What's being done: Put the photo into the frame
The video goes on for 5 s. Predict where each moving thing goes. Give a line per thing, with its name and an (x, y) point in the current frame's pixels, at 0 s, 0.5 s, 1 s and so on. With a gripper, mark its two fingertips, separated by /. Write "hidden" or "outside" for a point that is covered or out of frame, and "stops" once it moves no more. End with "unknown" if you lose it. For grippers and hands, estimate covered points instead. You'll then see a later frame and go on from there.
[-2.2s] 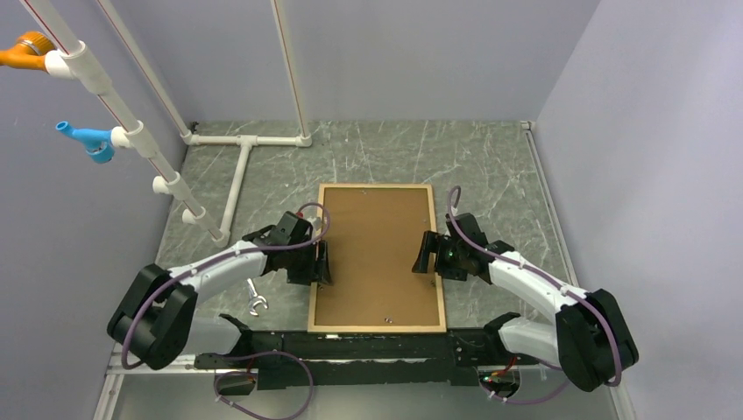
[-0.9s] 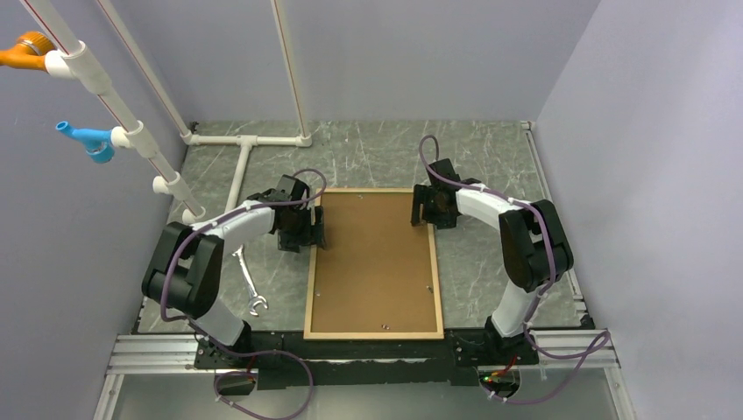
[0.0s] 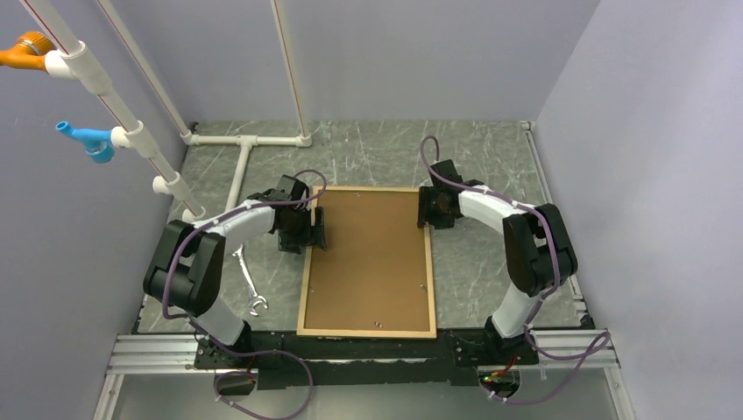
robot's left gripper: (300, 251)/(325, 248) (297, 226)/(319, 220) (301, 219)/(320, 215) (312, 220)/(315, 219) (311, 219)/(318, 219) (307, 220)/(324, 217) (312, 250)/(312, 250) (318, 241)/(318, 241) (319, 230)/(321, 229) (316, 242)/(329, 240) (322, 239)/(323, 239)
robot's right gripper: (419, 224)/(435, 226) (406, 220)/(434, 227) (404, 225)/(430, 233) (403, 226)/(429, 234) (403, 226)/(429, 234) (406, 233)/(433, 241) (412, 246)/(440, 254) (418, 240)/(446, 250) (421, 239)/(450, 252) (422, 248)/(450, 261) (423, 247)/(451, 261)

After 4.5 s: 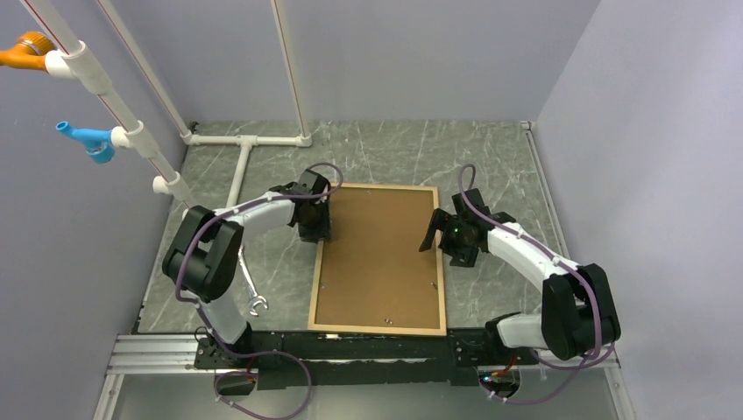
green wooden picture frame: (378, 256) (379, 255) (369, 238) (372, 233) (375, 233) (377, 232) (393, 230) (391, 227) (387, 224) (372, 234) (367, 239)
robot's left gripper: (319, 241)/(329, 240) (322, 239)/(323, 238) (308, 235)/(308, 234) (312, 241)/(313, 241) (319, 245)/(319, 245) (325, 247)/(326, 247) (346, 253)/(347, 253) (350, 286)/(379, 279) (324, 251)/(352, 239) (296, 233)/(323, 219) (273, 237)/(302, 225)
robot's right gripper: (422, 248)/(450, 262) (423, 247)/(452, 260) (424, 246)/(453, 260) (417, 259)/(447, 272) (413, 281)/(439, 292) (419, 275)/(443, 284) (435, 261)/(462, 269) (427, 248)/(456, 257) (426, 266)/(449, 274) (438, 259)/(440, 259) (443, 257)/(447, 258)

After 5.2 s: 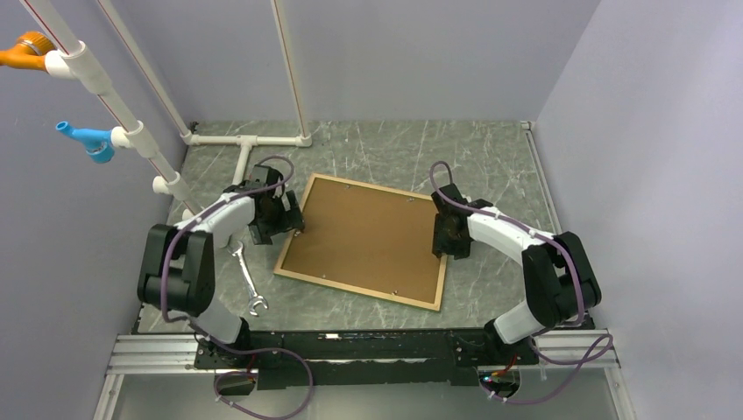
green wooden picture frame: (368, 239) (371, 240) (381, 244) stops
robot's left gripper: (273, 242)/(302, 231) (290, 244)/(315, 233) (303, 269)/(331, 263) (292, 270)/(323, 265) (300, 260)/(316, 258) (305, 260)/(306, 260) (304, 259)/(305, 259) (285, 264)/(312, 258) stops
robot's right gripper: (439, 254)/(455, 256) (426, 250)/(449, 254) (437, 243)/(463, 248) (435, 243)/(462, 250) (436, 248)/(462, 255) (436, 248)/(462, 255) (436, 248)/(462, 255) (438, 243)/(466, 252) (443, 236)/(466, 243) (450, 237)/(460, 239) (458, 238)/(459, 238)

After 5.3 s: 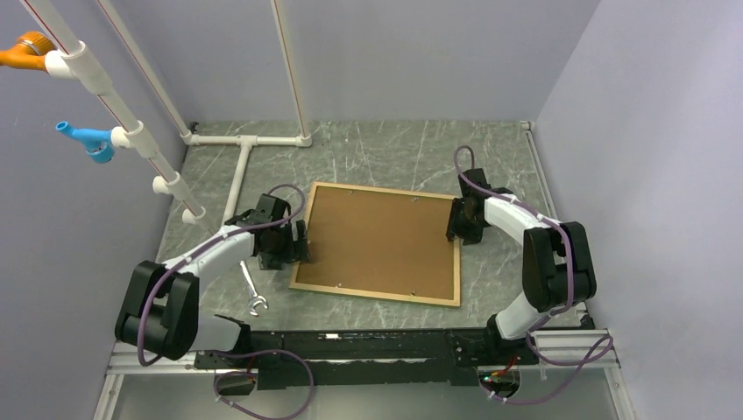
green wooden picture frame: (381, 241) (381, 241) (376, 239) (363, 233) (359, 231) (357, 231) (350, 231) (344, 228) (343, 221) (344, 216) (344, 215)
robot's left gripper: (282, 267)/(310, 261) (293, 250)/(325, 256) (340, 264)/(363, 286) (360, 276)/(377, 301) (366, 275)/(379, 294) (372, 279)/(375, 284) (375, 279)/(375, 280) (375, 274)/(375, 274) (364, 256)/(379, 278) (359, 237)/(381, 267) (366, 242)/(380, 269)
robot's right gripper: (450, 238)/(464, 242) (441, 240)/(466, 248) (431, 247)/(455, 255) (413, 234)/(436, 241) (428, 246)/(449, 258) (434, 251)/(452, 266) (431, 259)/(447, 274) (422, 254)/(430, 269) (425, 247)/(428, 251) (429, 238)/(431, 243) (430, 230)/(432, 236)

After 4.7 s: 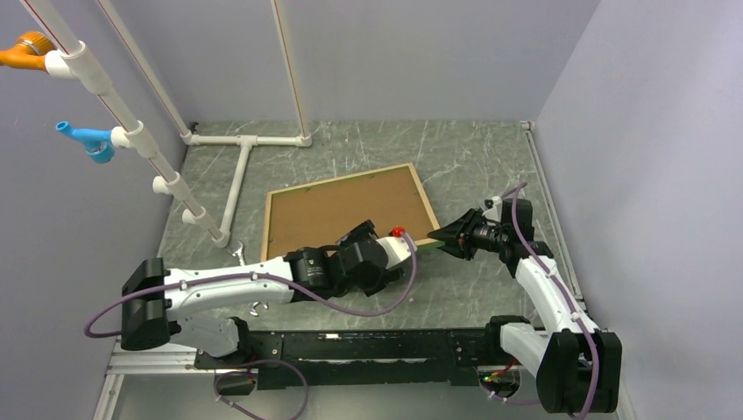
green wooden picture frame: (344, 216) (344, 215) (345, 214) (345, 216) (345, 218) (340, 221) (330, 226) (326, 227) stops
robot's left gripper: (361, 240)/(381, 270) (370, 240)/(381, 263) (372, 245)/(374, 252) (372, 247)/(374, 251) (372, 247)/(374, 252) (365, 244)/(367, 250) (358, 240)/(360, 246) (349, 234)/(352, 240) stops
robot's right gripper: (430, 235)/(431, 241) (431, 228)/(432, 235) (431, 226)/(432, 232) (431, 227)/(431, 233) (431, 210)/(439, 234) (447, 189)/(468, 200) (451, 197)/(476, 186) (436, 236)/(452, 199) (433, 247)/(443, 206) (410, 248)/(413, 214) (408, 230)/(409, 217)

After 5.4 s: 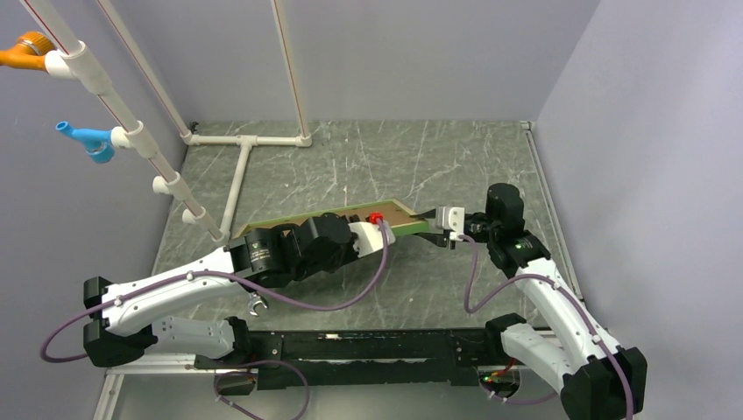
green wooden picture frame: (324, 230) (324, 226) (327, 211) (330, 197) (330, 198) (332, 217) (331, 230) (328, 231) (342, 231) stops
robot's left gripper: (349, 233)/(355, 245) (342, 206)/(367, 243) (341, 204)/(368, 241) (362, 218)/(386, 251) (356, 210)/(383, 237) (344, 202)/(372, 227) (338, 205)/(366, 229) (343, 229)/(370, 251) (343, 229)/(370, 250) (338, 227)/(366, 248) (337, 234)/(363, 251)
robot's right gripper: (408, 231)/(409, 218) (409, 232)/(409, 220) (407, 216)/(408, 206) (405, 191)/(406, 185) (407, 192)/(408, 186) (409, 213)/(410, 208) (412, 225)/(416, 225) (416, 232)/(422, 233) (435, 226)/(444, 228) (442, 213)/(469, 217) (469, 190)/(492, 206)

